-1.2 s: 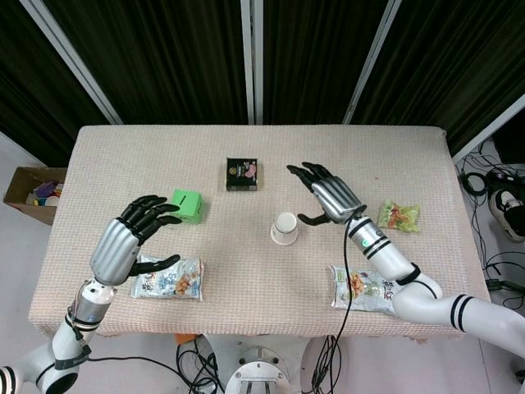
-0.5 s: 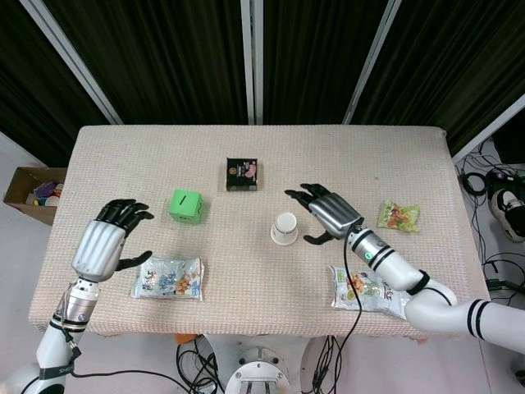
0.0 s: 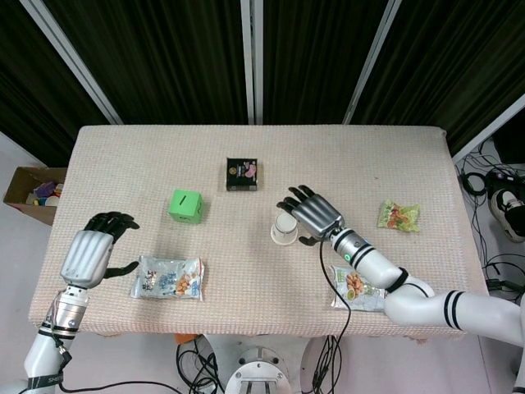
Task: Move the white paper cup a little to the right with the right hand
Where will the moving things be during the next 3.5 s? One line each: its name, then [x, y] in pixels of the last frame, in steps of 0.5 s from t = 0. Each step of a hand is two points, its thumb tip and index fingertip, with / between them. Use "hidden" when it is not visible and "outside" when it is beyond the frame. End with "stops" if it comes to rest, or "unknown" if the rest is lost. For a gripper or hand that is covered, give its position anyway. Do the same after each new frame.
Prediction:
white paper cup: [285, 227] [285, 227] [285, 227] [286, 217] [301, 216] [314, 224] [313, 231] [313, 231]
right robot hand: [299, 239]/[277, 204] [291, 234]/[274, 209] [290, 231]/[276, 209] [296, 223]/[282, 198] [310, 222]/[298, 197] [321, 229]/[311, 206] [325, 238]/[312, 209] [332, 240]/[315, 203]

